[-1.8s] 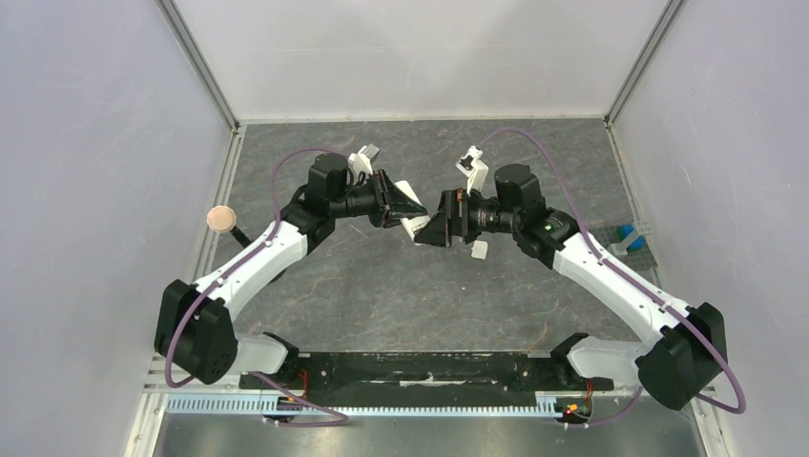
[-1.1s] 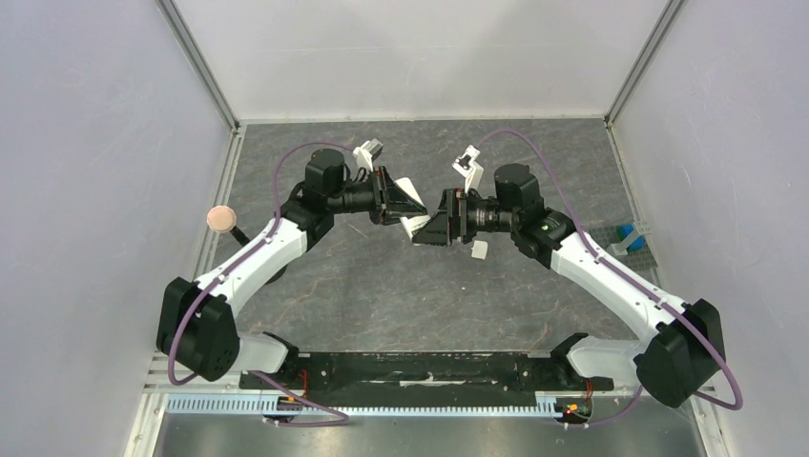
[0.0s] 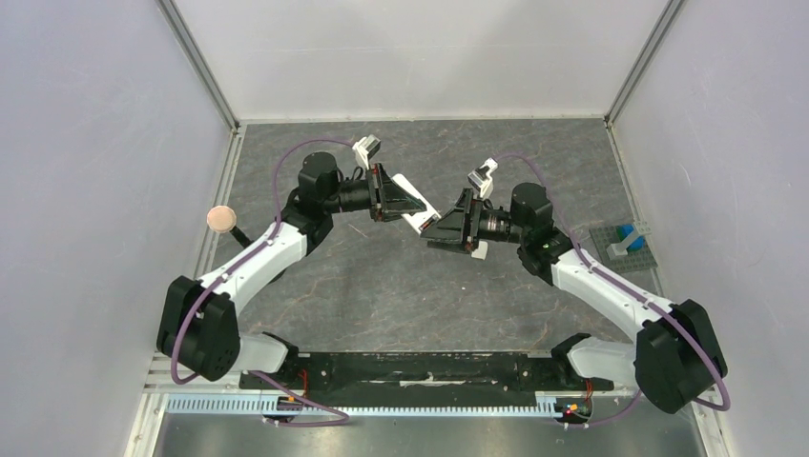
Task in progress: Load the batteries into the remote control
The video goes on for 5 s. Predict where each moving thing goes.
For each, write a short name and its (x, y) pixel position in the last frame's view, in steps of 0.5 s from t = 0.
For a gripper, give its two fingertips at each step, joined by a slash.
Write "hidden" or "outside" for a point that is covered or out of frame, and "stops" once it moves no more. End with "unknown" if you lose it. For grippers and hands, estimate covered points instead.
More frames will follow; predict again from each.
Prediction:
white remote control with red face: (415, 205) (415, 205) (415, 206) (411, 205) (406, 202) (406, 203) (404, 203) (392, 208) (379, 209) (370, 200) (363, 193)
small dark battery: (427, 223) (429, 223) (430, 224) (426, 224) (423, 221) (422, 222) (421, 221) (410, 222) (396, 224) (388, 212) (380, 205)
robot's left gripper: (425, 209)/(426, 207) (425, 206)/(425, 204) (423, 206)/(424, 204) (418, 207)/(420, 205) (416, 203)/(417, 201) (416, 203)/(417, 202) (413, 204)/(415, 202) (397, 207)/(400, 205) (383, 209)/(387, 207) (375, 198)/(378, 196) (368, 194)/(372, 191)
robot's right gripper: (422, 233)/(428, 241) (426, 219)/(428, 231) (429, 209)/(438, 219) (433, 207)/(442, 212) (426, 218)/(435, 221) (426, 219)/(431, 219) (423, 216)/(437, 217) (455, 204)/(481, 204) (472, 250)/(491, 228) (480, 262)/(490, 235) (481, 259)/(488, 239)

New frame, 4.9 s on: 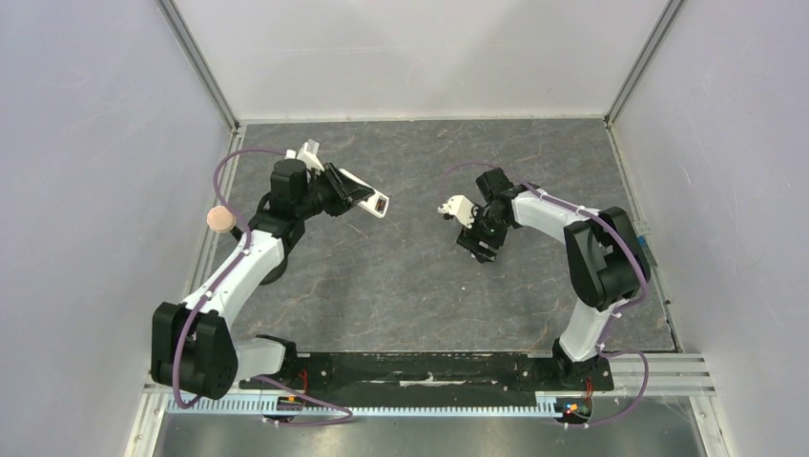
white remote control with red face: (363, 193) (363, 193) (384, 207) (403, 217) (414, 221) stops
small white battery cover: (479, 250) (478, 250) (453, 248) (440, 244) (435, 239) stops
small dark battery: (380, 205) (380, 205) (402, 219) (419, 229) (427, 235) (426, 236) (426, 238) (425, 239) (425, 239) hidden hidden
robot's left gripper: (369, 194)/(372, 191) (369, 194)/(372, 191) (385, 207)/(388, 205) (413, 212)/(416, 212) (421, 220)/(425, 221) (421, 221)/(425, 222) (422, 223)/(426, 224) stops
robot's right gripper: (481, 260)/(489, 239) (481, 256)/(486, 242) (464, 253)/(470, 238) (438, 254)/(448, 240) (437, 247)/(448, 232) stops

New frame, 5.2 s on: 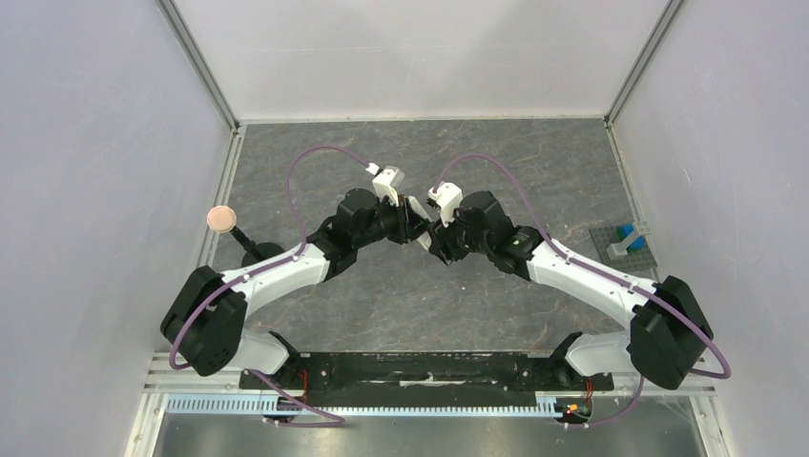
white remote control with red face: (420, 223) (420, 222) (420, 216) (421, 208) (422, 200) (423, 194) (424, 192) (432, 200) (434, 205) (433, 200) (432, 195)
small white battery cover: (429, 240) (429, 239) (430, 234) hidden hidden hidden hidden (452, 210) (454, 214) (453, 210) (452, 206)
robot's left gripper: (427, 223)/(431, 225) (428, 223)/(432, 224) (428, 217)/(432, 217) (431, 204)/(434, 203) (434, 196)/(436, 194) (436, 196)/(437, 193) (436, 190)/(437, 187) (438, 195)/(439, 192) (441, 204)/(442, 201) (441, 195)/(442, 191) (440, 193)/(440, 189)
robot's right gripper: (430, 248)/(443, 236) (431, 248)/(443, 235) (432, 241)/(445, 229) (434, 229)/(450, 215) (433, 218)/(452, 201) (432, 215)/(455, 197) (430, 208)/(457, 188) (429, 196)/(459, 177) (459, 164)/(491, 159) (458, 197)/(475, 201) (449, 196)/(460, 201)

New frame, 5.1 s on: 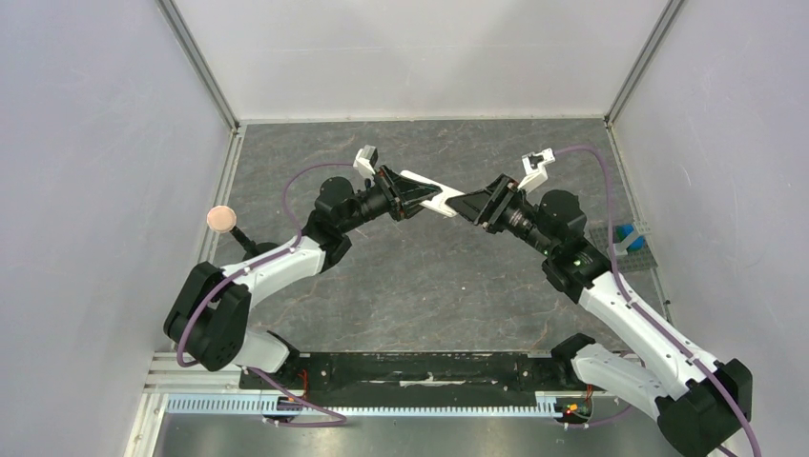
white remote control with red face: (432, 193) (432, 190) (431, 186) (433, 183) (434, 178) (438, 178) (436, 192) (430, 217) (427, 225) (426, 227) (454, 206)
robot's left gripper: (440, 192)/(440, 189) (438, 192)/(439, 188) (439, 187)/(439, 184) (443, 183)/(442, 179) (444, 178)/(443, 174) (445, 177)/(445, 173) (443, 189)/(443, 186) (438, 226)/(439, 225) (436, 231)/(437, 231) (435, 226)/(440, 227) (374, 206)/(396, 200)
robot's right gripper: (448, 200)/(458, 203) (450, 201)/(456, 204) (444, 196)/(449, 199) (444, 193)/(447, 196) (443, 187)/(445, 189) (440, 186)/(441, 188) (448, 198)/(459, 193) (434, 230)/(443, 213) (432, 246)/(435, 235) (433, 246)/(434, 244) (458, 223)/(462, 222)

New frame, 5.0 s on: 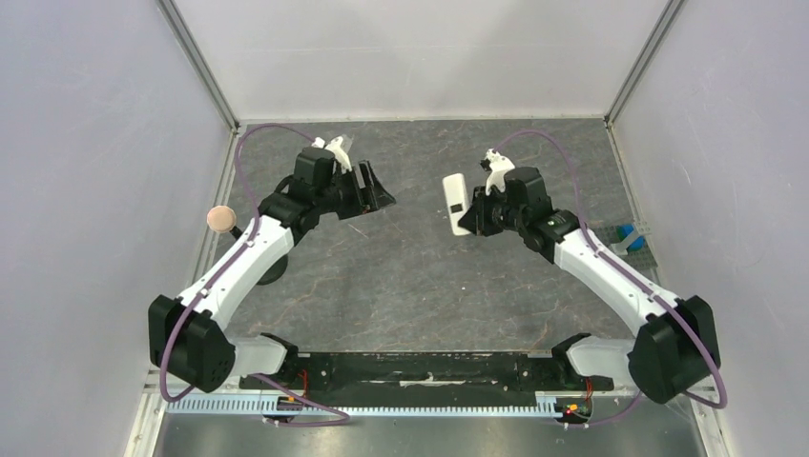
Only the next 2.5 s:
white remote control with red face: (456, 205) hidden hidden hidden (493, 235) (493, 235)
robot's left gripper: (371, 207)/(394, 201) (348, 210)/(374, 203) (346, 211)/(372, 204) (346, 214)/(374, 206) (321, 209)/(348, 206) (301, 237)/(327, 235)
robot's right gripper: (462, 222)/(466, 221) (508, 236)/(512, 235) (501, 244)/(510, 241) (479, 245)/(499, 240) (519, 211)/(561, 216) (554, 222)/(597, 233)

